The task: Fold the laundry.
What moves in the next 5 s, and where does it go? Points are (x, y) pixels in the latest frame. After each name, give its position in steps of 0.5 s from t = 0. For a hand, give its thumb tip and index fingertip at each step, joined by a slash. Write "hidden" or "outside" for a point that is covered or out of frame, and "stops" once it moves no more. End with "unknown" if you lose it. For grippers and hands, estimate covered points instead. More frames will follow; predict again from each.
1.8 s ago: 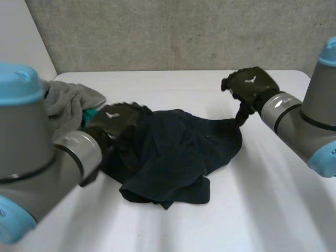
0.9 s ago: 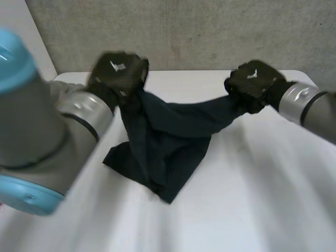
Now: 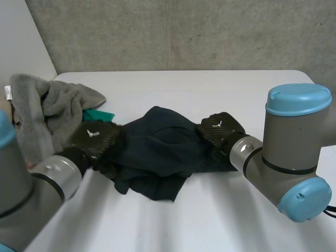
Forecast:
dark navy shorts: (160, 152) (144, 101) (138, 90) (143, 136) (148, 151) (148, 146) (152, 121) (152, 131) (145, 128) (138, 124) (153, 155)
left robot hand: (114, 174)/(123, 144) (76, 90)/(84, 66) (61, 48)/(72, 25) (96, 78)/(109, 37) (122, 135)/(142, 84) (143, 181)/(157, 151) (101, 102)/(111, 74) (84, 94)/(96, 78) (73, 63)/(86, 46) (61, 32)/(76, 14) (117, 83)/(116, 38)
right robot hand: (215, 157)/(198, 133) (227, 80)/(212, 60) (229, 36)/(216, 17) (205, 79)/(188, 50) (218, 133)/(201, 94) (207, 151)/(193, 124) (210, 92)/(198, 67) (213, 84)/(198, 60) (215, 65)/(201, 41) (217, 46)/(204, 22) (214, 82)/(209, 33)

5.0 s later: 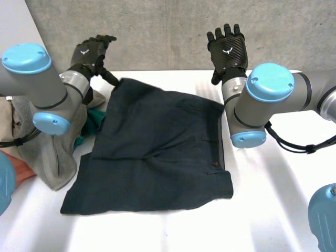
dark navy shorts: (153, 155) (155, 159) (155, 155) (155, 151) (155, 150) (159, 148) (169, 142) (178, 137) (157, 38) (160, 68) (169, 131)
left robot hand: (117, 83)/(116, 38) (83, 153)/(97, 108) (84, 189)/(97, 150) (82, 207)/(95, 175) (82, 205)/(94, 176) (84, 189)/(96, 159) (80, 136)/(89, 109) (76, 84)/(82, 59) (63, 14)/(73, 10) (75, 55)/(89, 43) (93, 124)/(112, 96)
right robot hand: (214, 82)/(209, 33) (224, 172)/(202, 128) (215, 187)/(194, 150) (209, 191)/(190, 161) (208, 185)/(189, 157) (213, 167)/(195, 140) (227, 123)/(212, 98) (242, 79)/(229, 57) (248, 17)/(237, 9) (250, 68)/(236, 57) (251, 146)/(232, 128)

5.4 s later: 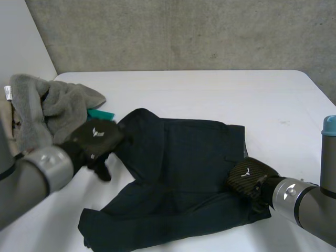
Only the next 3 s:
dark navy shorts: (176, 181) (176, 180) (176, 180) (176, 179) (174, 180) (170, 182) (166, 183)
left robot hand: (107, 178)/(130, 139) (123, 165)/(140, 143) (129, 159)/(144, 144) (129, 157)/(144, 143) (119, 163)/(135, 144) (103, 174)/(120, 147) (87, 185)/(105, 149)
right robot hand: (252, 209)/(229, 185) (252, 212)/(227, 188) (252, 212)/(227, 189) (253, 212)/(228, 188) (251, 211)/(227, 186) (248, 209)/(224, 184) (245, 208)/(221, 182)

